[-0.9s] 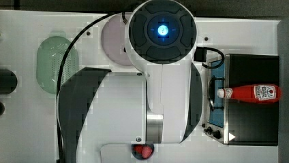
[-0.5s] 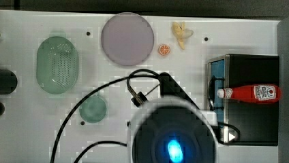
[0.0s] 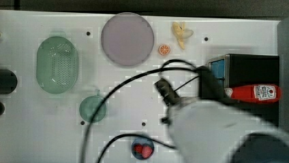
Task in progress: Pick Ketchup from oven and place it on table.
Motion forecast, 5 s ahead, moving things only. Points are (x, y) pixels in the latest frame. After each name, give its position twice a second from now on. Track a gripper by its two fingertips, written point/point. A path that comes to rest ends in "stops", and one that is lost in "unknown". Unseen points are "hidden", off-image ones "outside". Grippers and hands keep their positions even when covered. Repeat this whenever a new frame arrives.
red ketchup bottle: (251, 94) (251, 94) (251, 94) (251, 94) (250, 91) (251, 92) (254, 89) (238, 78) (219, 66) hidden hidden
gripper: (184, 122)/(164, 91) (244, 109)/(238, 79) (272, 119)/(271, 92) (263, 108)/(265, 84) (258, 105)/(260, 83) (259, 105)/(262, 89) (263, 103)/(265, 86) (273, 89)/(273, 68) (234, 75)/(226, 52) (150, 76)/(137, 61) (140, 89)/(128, 78)

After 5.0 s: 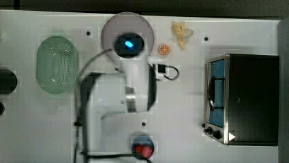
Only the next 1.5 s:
gripper: (142, 91)/(131, 79) (160, 102)/(150, 90) (156, 102)/(144, 88) (153, 88)/(138, 70)

